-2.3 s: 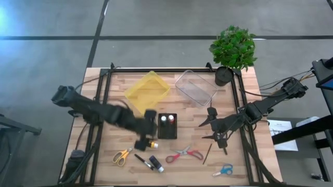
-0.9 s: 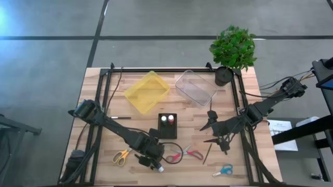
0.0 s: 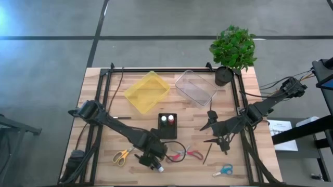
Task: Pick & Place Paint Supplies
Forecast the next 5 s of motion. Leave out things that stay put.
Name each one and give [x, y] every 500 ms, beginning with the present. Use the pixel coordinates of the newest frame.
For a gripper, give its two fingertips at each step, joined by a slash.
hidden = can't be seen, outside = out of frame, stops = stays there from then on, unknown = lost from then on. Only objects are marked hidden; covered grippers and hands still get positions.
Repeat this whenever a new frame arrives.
yellow paint bottle with white cap: hidden hidden hidden hidden hidden hidden hidden [147, 126] [153, 128] [159, 129] [162, 128]
robot's left gripper: [156, 145]/[153, 152] [158, 144]/[155, 151] [160, 143]/[157, 150] [158, 141]/[155, 148] [156, 142]/[155, 146] [155, 144]/[153, 148] [150, 127]/[151, 132] [148, 124]/[149, 128] [152, 126]/[154, 130] [163, 125]/[164, 129] [164, 125]/[165, 129]

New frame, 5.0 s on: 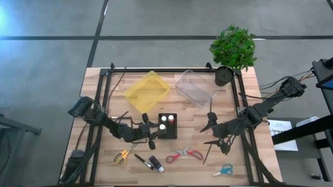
yellow paint bottle with white cap: [162, 128] [166, 129] [169, 129] stops
robot's left gripper: [164, 125]/[165, 129] [171, 126]/[172, 130] [172, 126]/[173, 130] [173, 127]/[174, 131] [173, 126]/[174, 130] stops

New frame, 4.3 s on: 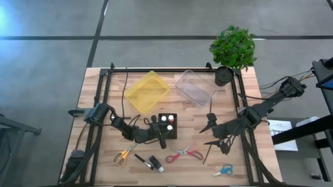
robot's left gripper: [172, 124]/[174, 130] [172, 124]/[174, 130] [172, 124]/[174, 130] [173, 124]/[174, 130] [168, 127]/[169, 133] [152, 154]/[150, 161] [159, 167]/[154, 173] [163, 167]/[156, 173] [166, 168]/[160, 174] stops

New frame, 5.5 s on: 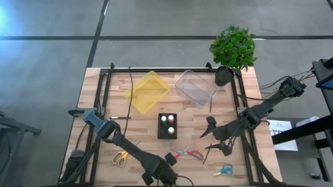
dark blue paint bottle with white cap: hidden hidden [158, 140] [150, 128] [155, 129] [159, 130] [162, 130] stops
robot's left gripper: [163, 168]/[160, 171] [165, 163]/[162, 166] [163, 137]/[162, 142] [151, 126]/[151, 130] [157, 126]/[158, 130] [161, 127]/[162, 131] [162, 127]/[164, 131] [163, 126]/[165, 129] [164, 127]/[166, 130] stops

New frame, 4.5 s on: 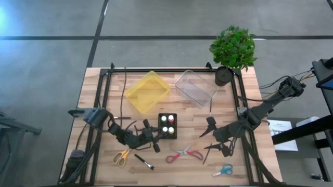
robot's left gripper: [165, 128]/[167, 131] [165, 128]/[166, 131] [164, 126]/[167, 134] [160, 126]/[164, 135] [141, 133]/[141, 143] [119, 132]/[119, 137] [111, 119]/[111, 123] [116, 119]/[116, 123] [115, 116]/[115, 119] [122, 117]/[121, 120] [124, 116]/[123, 120]

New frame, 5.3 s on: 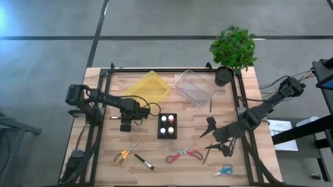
thin black paintbrush: [120, 118] [121, 117] [121, 120] [122, 124] [123, 129] hidden hidden hidden hidden [140, 109] [145, 89]
robot's left gripper: [126, 116]/[126, 120] [127, 118]/[127, 120] [127, 119]/[127, 120] [131, 120]/[131, 120] [118, 125]/[119, 128] [110, 130]/[111, 133] [113, 132]/[113, 135] [115, 133]/[115, 133] [125, 126]/[125, 126] [137, 115]/[137, 115] [138, 93]/[138, 93]

